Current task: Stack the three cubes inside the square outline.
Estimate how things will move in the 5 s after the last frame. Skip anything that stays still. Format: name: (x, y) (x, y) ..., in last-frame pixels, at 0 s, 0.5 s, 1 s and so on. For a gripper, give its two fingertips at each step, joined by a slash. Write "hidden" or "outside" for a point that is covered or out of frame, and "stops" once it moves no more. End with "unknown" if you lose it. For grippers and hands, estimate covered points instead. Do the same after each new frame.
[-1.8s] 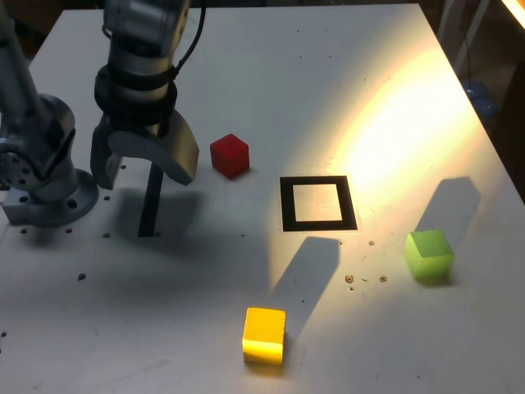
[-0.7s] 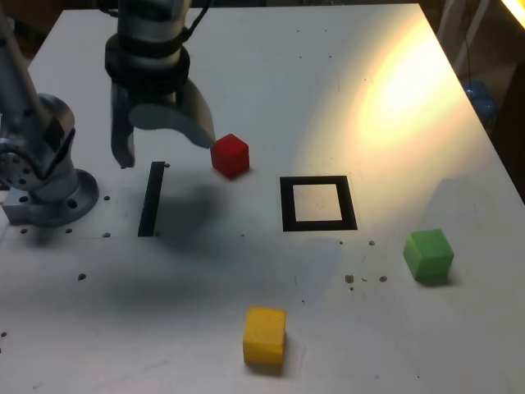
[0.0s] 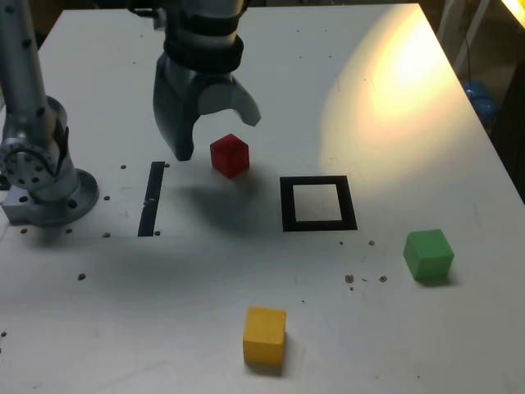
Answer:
red cube: (230, 156) (230, 156) (230, 156) (226, 156) (226, 156) (262, 165) (298, 173) (311, 185) (318, 192) stops
gripper: (240, 139)/(179, 148) (246, 156)/(193, 163) (238, 161)/(198, 166) (228, 162)/(205, 166) (234, 159)/(211, 162) (292, 154)/(265, 153) (316, 176)/(288, 171) (325, 193)/(297, 187) (336, 199)/(301, 191) (363, 205)/(296, 189) (349, 185)/(275, 171)

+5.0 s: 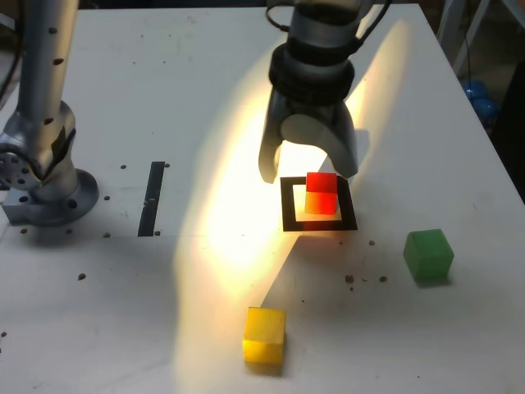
yellow cube: (264, 336) (264, 336) (264, 336) (264, 336) (262, 335) (272, 289) (285, 231) (298, 174) (310, 163) (320, 166) (323, 178)
gripper: (349, 185)/(275, 171) (307, 246)/(223, 224) (301, 333)/(213, 305) (284, 360)/(222, 340) (265, 357)/(233, 347) (268, 358)/(236, 348) (276, 260)/(245, 252) (312, 188)/(283, 182) (325, 176)/(297, 171) (332, 183)/(304, 177) (376, 203)/(301, 186)

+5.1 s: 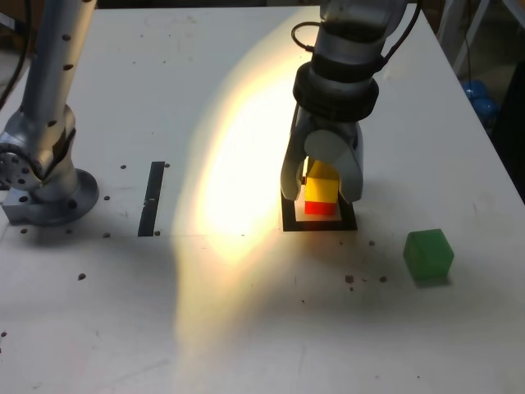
green cube: (429, 255) (429, 255) (429, 255) (429, 255) (429, 255) (429, 255) (429, 255) (428, 255) (424, 254) (417, 249) (391, 192)
gripper: (373, 204)/(299, 187) (374, 188)/(299, 174) (375, 159)/(298, 145) (469, 155)/(381, 133) (473, 217)/(404, 168) (452, 253)/(394, 199) (460, 286)/(406, 231) (446, 280)/(410, 244) (429, 271)/(407, 249) (426, 269)/(406, 249) (408, 210)/(384, 194)

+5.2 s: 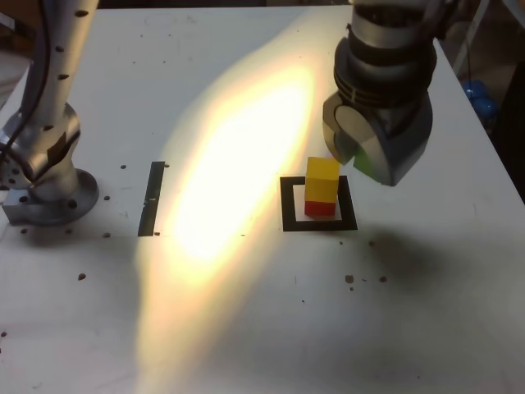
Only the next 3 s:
green cube: (376, 156) (354, 152) (332, 147) (322, 150) (321, 154) stops
gripper: (391, 174)/(366, 158) (356, 149)/(329, 138) (333, 154)/(306, 144) (377, 175)/(304, 150) (371, 168)/(294, 143) (290, 144)/(215, 121) (215, 167)/(142, 147)

